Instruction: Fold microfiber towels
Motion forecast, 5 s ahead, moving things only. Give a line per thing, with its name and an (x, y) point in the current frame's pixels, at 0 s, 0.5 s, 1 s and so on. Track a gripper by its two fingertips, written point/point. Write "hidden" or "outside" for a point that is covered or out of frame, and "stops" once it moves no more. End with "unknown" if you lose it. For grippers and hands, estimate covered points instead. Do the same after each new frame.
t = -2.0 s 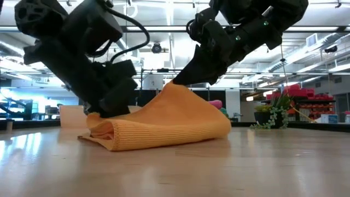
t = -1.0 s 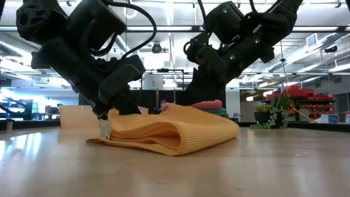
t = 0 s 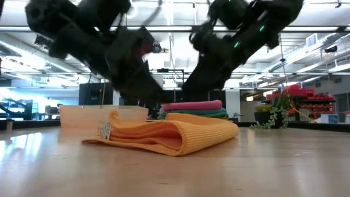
orange microfiber towel: (165, 134) (165, 134) (171, 132) (186, 135) (196, 140) (211, 148) (217, 137) (238, 137) (242, 137) stops
robot's left gripper: (171, 99)/(171, 98) (171, 128)/(171, 128) (174, 88)/(174, 88) (164, 111)/(164, 111) (170, 141)/(170, 141) (207, 86)/(207, 86) (171, 150)/(171, 150) (234, 70)/(234, 69) (161, 96)/(160, 96) (166, 105)/(160, 106) (168, 100)/(161, 100)
robot's right gripper: (182, 92)/(185, 97) (208, 121)/(210, 123) (206, 96)/(206, 96) (230, 123)/(229, 124) (222, 81)/(222, 94) (301, 112)/(286, 120) (273, 148)/(273, 148) (249, 100)/(249, 100) (280, 65)/(279, 66) (312, 63)/(311, 63) (317, 42)/(317, 43)

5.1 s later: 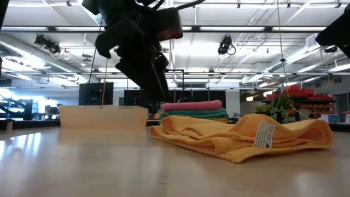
robot's left gripper: (169, 100)/(162, 100) (172, 118)/(165, 121) (172, 119)/(168, 122) stops
robot's right gripper: (318, 42)/(317, 42) (315, 41)/(315, 42) (315, 38)/(315, 39) (249, 75)/(244, 84) (209, 117)/(217, 115) (224, 137)/(231, 130) (233, 138)/(235, 134) (235, 138)/(236, 136) (242, 148)/(242, 142) (236, 148)/(238, 141) (237, 128)/(239, 125)

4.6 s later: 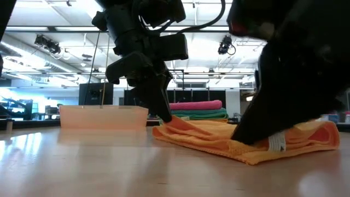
orange microfiber towel: (246, 140) (246, 139) (246, 139) (250, 128) (246, 127) (234, 137) (224, 147) (225, 145) (218, 145) (217, 144) (205, 140)
robot's left gripper: (170, 120)/(170, 121) (170, 120)/(170, 120) (170, 120)/(170, 121) (175, 106)/(175, 106) (159, 92)/(159, 92) (136, 110)/(135, 110) (133, 108)/(128, 108) (158, 87)/(153, 86) (133, 134)/(132, 134) (148, 133)/(148, 133) (161, 96)/(161, 96)
robot's right gripper: (237, 144)/(239, 137) (239, 133)/(241, 129) (240, 134)/(241, 133) (242, 95)/(242, 95) (223, 78)/(223, 78) (200, 125)/(200, 125) (204, 113)/(201, 125) (241, 65)/(234, 74) (207, 130)/(207, 130) (199, 151)/(199, 151) (181, 96)/(181, 96)

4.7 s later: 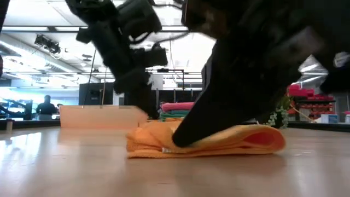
orange microfiber towel: (205, 140) (205, 140) (205, 140) (204, 140) (192, 141) (192, 140) (190, 137) (185, 134) (187, 138) (191, 137) (187, 135)
robot's left gripper: (157, 122)/(157, 123) (160, 102)/(160, 101) (163, 115)/(163, 115) (153, 145)/(152, 145) (135, 137)/(134, 137) (140, 104)/(139, 104) (130, 145)/(128, 146) (125, 139)/(125, 139) (134, 85)/(134, 85) (113, 137)/(112, 137) (130, 130)/(129, 130)
robot's right gripper: (179, 143)/(179, 143) (192, 91)/(192, 91) (208, 116)/(209, 116) (216, 124)/(216, 124) (225, 135)/(225, 135) (211, 117)/(211, 117) (214, 135)/(214, 135) (255, 131)/(255, 132) (224, 89)/(224, 90) (197, 121)/(197, 121) (211, 118)/(212, 119)

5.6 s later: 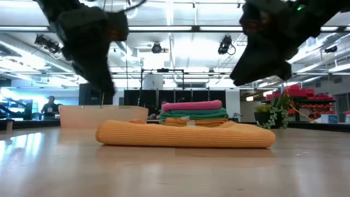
orange microfiber towel: (186, 135) (186, 135) (186, 135) (186, 135) (185, 134) (183, 132) (180, 131) (192, 96) (199, 77) (193, 94) (192, 97)
robot's left gripper: (110, 98)/(111, 96) (106, 117)/(117, 106) (114, 135)/(129, 122) (124, 140)/(139, 128) (129, 143)/(139, 133) (131, 140)/(132, 140) (136, 133)/(136, 133) (158, 80)/(158, 80) (176, 56)/(177, 55) (168, 84)/(169, 83) (165, 94)/(168, 94)
robot's right gripper: (231, 80)/(235, 85) (243, 94)/(253, 107) (245, 118)/(259, 132) (225, 124)/(240, 139) (217, 128)/(232, 141) (218, 131)/(224, 136) (214, 123)/(214, 123) (222, 78)/(223, 78) (218, 55)/(218, 55) (214, 79)/(215, 79) (213, 88)/(216, 90)

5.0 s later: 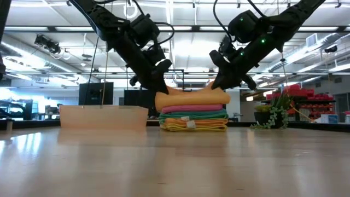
translucent plastic bin: (104, 117) (104, 117) (104, 117) (104, 117) (104, 117) (104, 117) (104, 117) (104, 117) (104, 117) (95, 117) (87, 117)
robot's left gripper: (165, 94)/(168, 94) (160, 83)/(169, 84) (177, 77)/(177, 77) (168, 92)/(168, 92) (160, 108)/(160, 108) (162, 71)/(163, 71) (161, 73)/(167, 66) (152, 103)/(167, 93) (155, 112)/(170, 103) (157, 114)/(171, 105) (157, 101)/(172, 94)
robot's right gripper: (213, 88)/(216, 90) (210, 80)/(220, 85) (215, 79)/(216, 79) (213, 98)/(213, 98) (213, 100)/(213, 100) (218, 62)/(219, 62) (224, 67)/(227, 71) (220, 88)/(233, 99) (214, 103)/(227, 114) (210, 111)/(223, 122) (209, 105)/(221, 116)

